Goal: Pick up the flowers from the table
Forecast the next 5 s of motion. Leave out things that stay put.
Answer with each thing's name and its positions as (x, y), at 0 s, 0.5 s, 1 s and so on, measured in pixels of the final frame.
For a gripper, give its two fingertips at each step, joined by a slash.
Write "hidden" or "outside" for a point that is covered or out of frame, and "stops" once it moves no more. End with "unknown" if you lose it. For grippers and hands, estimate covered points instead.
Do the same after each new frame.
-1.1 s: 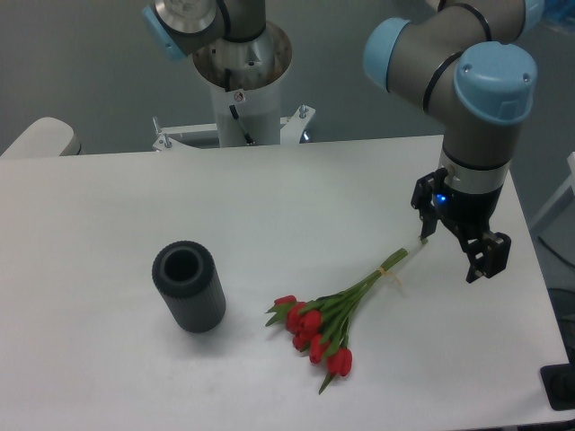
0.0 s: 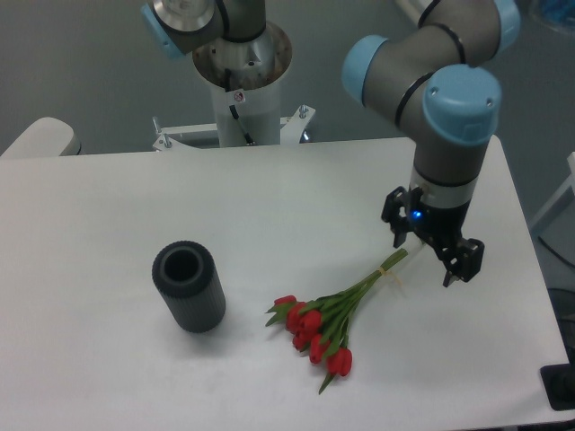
gripper: (448, 281)/(403, 246) (417, 290)/(368, 269) (406, 303)/(364, 275) (387, 308)/(346, 280) (366, 300)/(329, 272) (367, 305)/(326, 283) (368, 308)/(327, 286) (363, 308)/(330, 289) (360, 307)/(337, 295) (357, 305)/(342, 297) (355, 304)/(346, 299)

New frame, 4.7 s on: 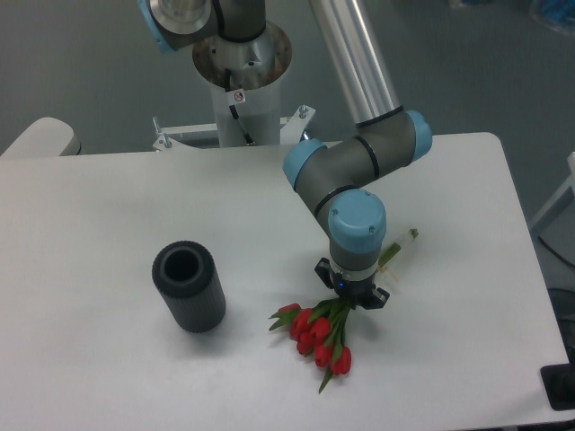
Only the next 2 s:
bouquet of red tulips: (335, 317) (340, 321) (345, 326) (355, 334) (370, 325)
gripper: (356, 305)/(343, 297) (358, 305)/(349, 300) (365, 312)/(355, 306) (380, 318)/(368, 312) (389, 317)/(376, 310)

